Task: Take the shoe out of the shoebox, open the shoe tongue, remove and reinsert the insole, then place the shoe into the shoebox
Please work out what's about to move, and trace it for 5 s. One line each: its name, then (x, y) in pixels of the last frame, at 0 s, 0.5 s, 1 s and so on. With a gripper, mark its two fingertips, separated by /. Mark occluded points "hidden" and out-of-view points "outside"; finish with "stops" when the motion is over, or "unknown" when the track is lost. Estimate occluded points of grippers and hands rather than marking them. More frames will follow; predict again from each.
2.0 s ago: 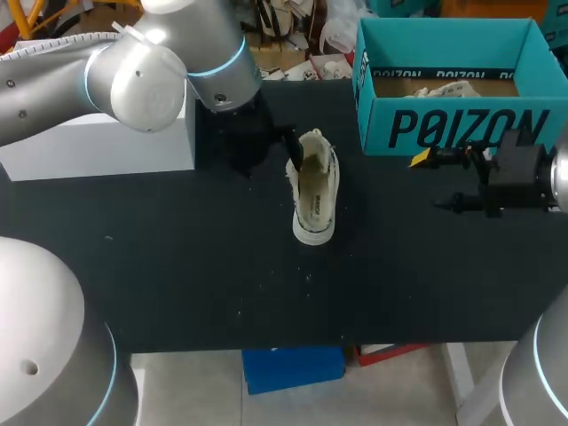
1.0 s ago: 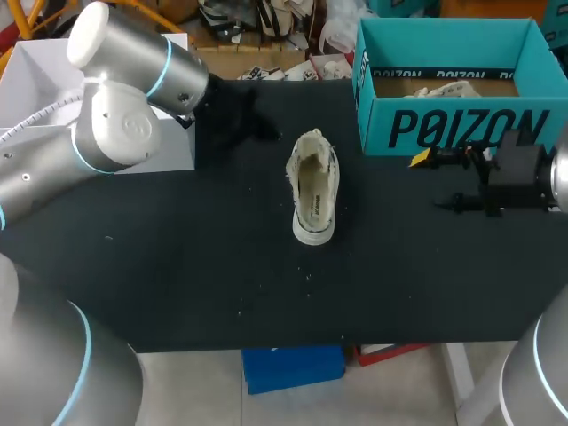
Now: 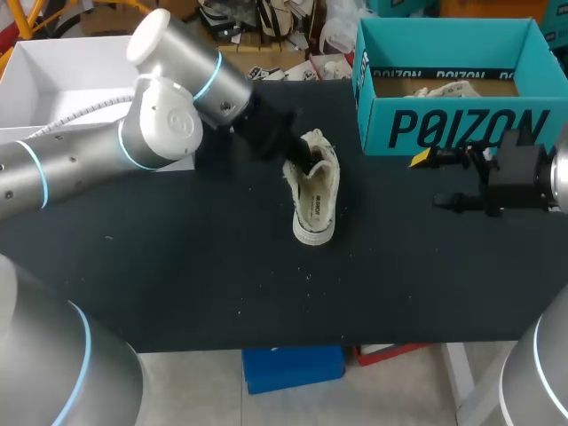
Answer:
robot's left gripper: (314, 161)/(314, 161) (309, 164)/(309, 164) (304, 144)/(304, 144) (321, 160)/(321, 160) (315, 176)/(315, 176) (298, 165)/(285, 175) (291, 158)/(256, 186) (275, 158)/(249, 197) (238, 160)/(223, 201) (210, 153)/(207, 194) (209, 154)/(207, 196)

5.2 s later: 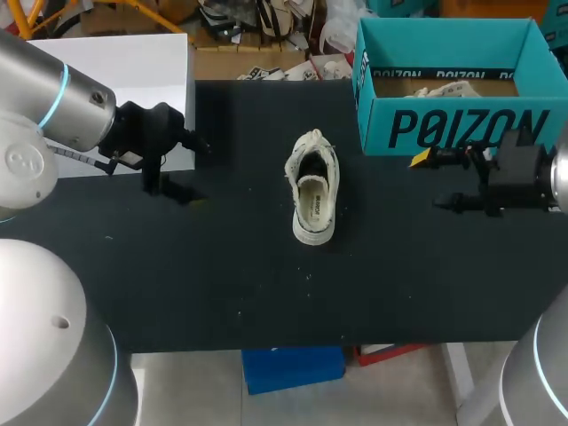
black and white canvas sneaker: (313, 187) (313, 187) (313, 187) (313, 187) (313, 187) (313, 187) (313, 187) (313, 187) (313, 184) (314, 176) (337, 150)
robot's right gripper: (413, 164)/(430, 198) (409, 159)/(433, 185) (381, 148)/(416, 164) (372, 146)/(410, 154) (350, 159)/(379, 162) (331, 165)/(350, 165) (327, 173)/(344, 172) (328, 180)/(345, 178) (328, 187)/(339, 186) (326, 178)/(327, 178) (348, 145)/(348, 145)

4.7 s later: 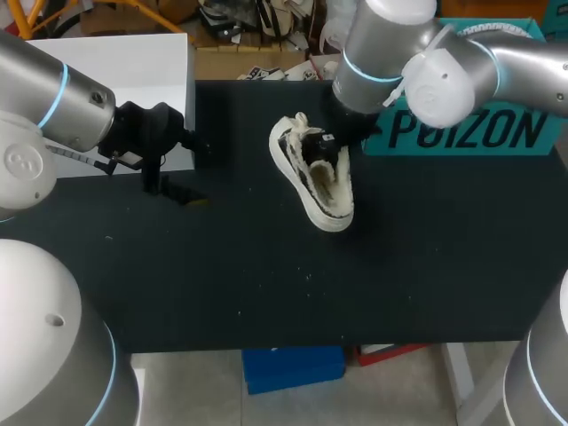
black and white canvas sneaker: (314, 172) (351, 136) (361, 126) (374, 112) (405, 80) (435, 48) (455, 26) (454, 26) (451, 40) (448, 56) (445, 70)
robot's right gripper: (330, 167)/(331, 166) (361, 128)/(361, 128) (365, 119)/(366, 118) (375, 101)/(375, 100) (415, 62)/(415, 62) (444, 28)/(444, 28) (453, 9)/(453, 9) (451, 12)/(451, 11) (448, 30)/(448, 30) (444, 46)/(444, 46) (440, 60)/(440, 60)

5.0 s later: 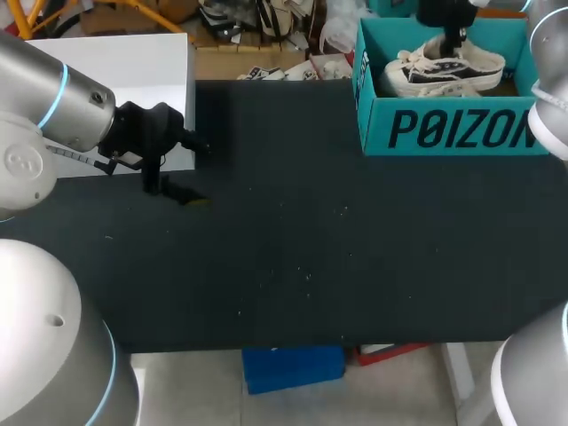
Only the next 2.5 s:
black and white canvas sneaker: (445, 70) (438, 80) stops
robot's right gripper: (440, 60)/(440, 60) (438, 66)/(437, 61) (444, 55)/(444, 52) (450, 37)/(450, 34) (445, 36)/(446, 32) (429, 68)/(430, 64)

